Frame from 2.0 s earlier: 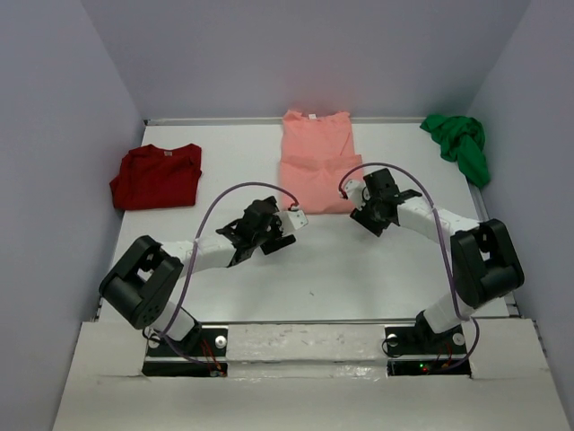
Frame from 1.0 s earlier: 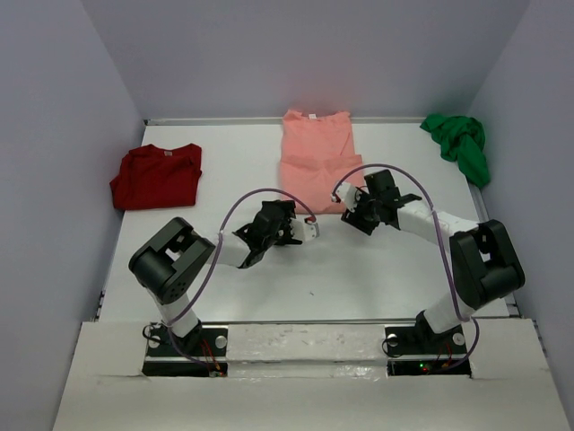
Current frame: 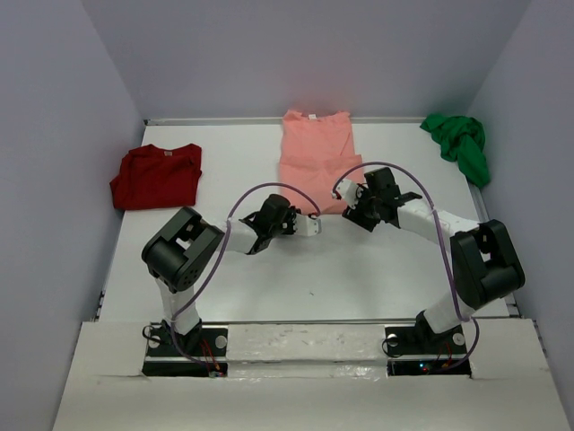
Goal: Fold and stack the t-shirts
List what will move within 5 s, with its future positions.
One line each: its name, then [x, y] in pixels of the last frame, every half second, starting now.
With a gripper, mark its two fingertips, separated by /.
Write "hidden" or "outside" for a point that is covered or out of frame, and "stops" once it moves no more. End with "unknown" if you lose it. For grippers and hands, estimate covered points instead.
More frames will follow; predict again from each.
pink t-shirt: [319, 164] [318, 166] [318, 167] [317, 167] [317, 167] [320, 171] [323, 179] [324, 192] [324, 196] [324, 191] [324, 188]
left gripper: [299, 218]/[299, 211] [298, 215]/[298, 211] [296, 215]/[296, 210] [295, 215]/[295, 210] [295, 215]/[295, 210] [294, 221]/[293, 216] [288, 230]/[288, 225] [287, 239]/[287, 234] [286, 234]/[286, 229] [284, 212]/[284, 208] [284, 195]/[283, 191]
right gripper: [343, 214]/[352, 200] [341, 212]/[351, 198] [340, 213]/[349, 200] [338, 208]/[346, 199] [342, 207]/[344, 203] [344, 209]/[347, 206] [350, 207]/[353, 203] [353, 211]/[356, 207] [354, 206]/[357, 202] [354, 198]/[357, 194] [353, 186]/[355, 182]

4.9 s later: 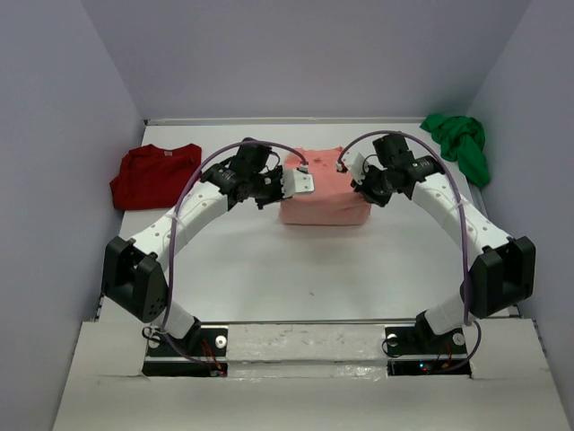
pink t-shirt: [324, 189] [323, 186] [323, 181] [328, 178] stops
left gripper: [284, 198]/[283, 194] [283, 183]/[281, 179] [283, 163]/[281, 160] [291, 155]/[289, 152] [293, 150]/[291, 146] [281, 149]/[271, 145] [268, 148]/[251, 143] [249, 149]/[231, 141] [236, 151]/[222, 137] stops
right gripper: [353, 189]/[356, 185] [350, 176]/[353, 172] [348, 157]/[351, 154] [349, 147]/[352, 144] [344, 141]/[347, 137] [346, 158]/[350, 152] [347, 174]/[353, 166] [335, 186]/[341, 177] [307, 206]/[313, 196] [302, 221]/[305, 211] [303, 220]/[306, 209]

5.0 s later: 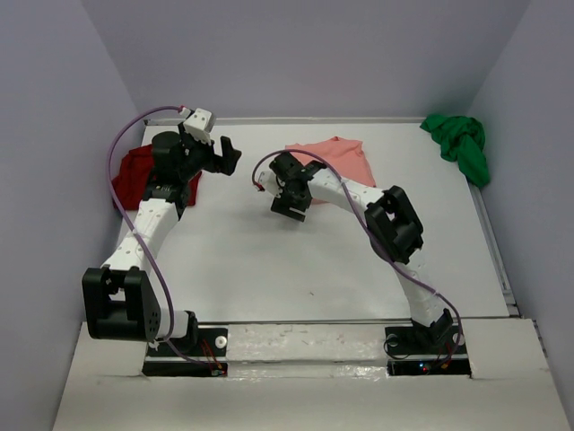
left gripper: [239, 152]/[224, 137] [241, 153]/[225, 138] [242, 154]/[225, 138] [251, 167]/[231, 147] [265, 191]/[239, 167] [276, 196]/[248, 165] [283, 192]/[265, 167] [289, 193]/[274, 167] [289, 189]/[279, 170] [289, 185]/[285, 175] [290, 183]/[288, 179]
right gripper: [303, 220]/[306, 209] [301, 213]/[304, 203] [300, 211]/[302, 206] [303, 206]/[304, 202] [306, 196]/[307, 193] [306, 200]/[307, 196] stops

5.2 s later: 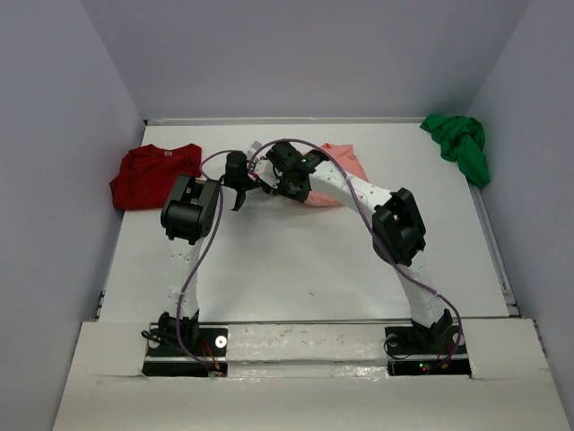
pink t-shirt: [326, 175] [322, 178] [295, 179] [230, 172] [190, 163] [179, 161] [166, 160] [157, 160] [158, 167] [162, 172] [161, 172]
left gripper: [290, 183]/[289, 180] [289, 184]/[288, 181] [264, 183]/[262, 179] [204, 167]/[202, 164] [169, 153]/[166, 151] [157, 151]/[153, 149] [141, 149]/[137, 148] [127, 151]/[123, 150] [125, 163]/[121, 162] [133, 171]/[126, 169] [128, 143]/[113, 139]
right gripper: [303, 201]/[305, 197] [349, 182]/[357, 173] [384, 196]/[395, 185] [391, 218]/[403, 208] [387, 223]/[399, 213] [386, 224]/[397, 215] [385, 226]/[397, 216] [385, 228]/[397, 218] [384, 232]/[397, 222] [384, 236]/[396, 225] [383, 238]/[396, 227]

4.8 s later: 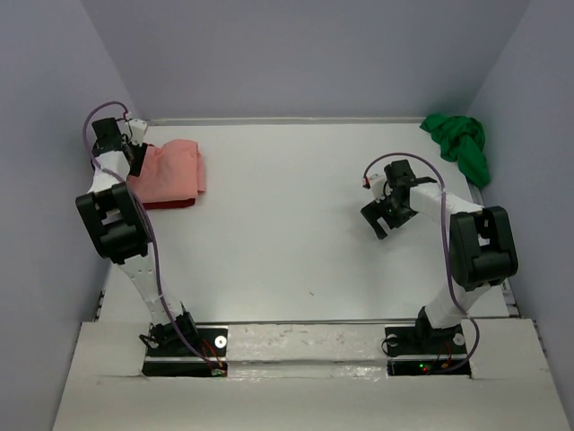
left gripper: [138, 176]/[126, 171] [107, 76]/[86, 74] [145, 173]/[140, 172] [146, 170]/[141, 169] [146, 164]/[141, 163] [146, 155]/[141, 154] [145, 146]/[140, 145] [175, 146]/[129, 130] [209, 203]/[161, 183] [215, 211]/[168, 184] [214, 212]/[166, 184]
right gripper: [383, 238]/[396, 227] [383, 237]/[396, 226] [380, 239]/[393, 228] [378, 238]/[392, 226] [377, 238]/[391, 225] [377, 238]/[391, 225] [377, 238]/[391, 225] [386, 230]/[398, 221] [395, 219]/[408, 212] [397, 215]/[411, 209] [402, 208]/[417, 205]

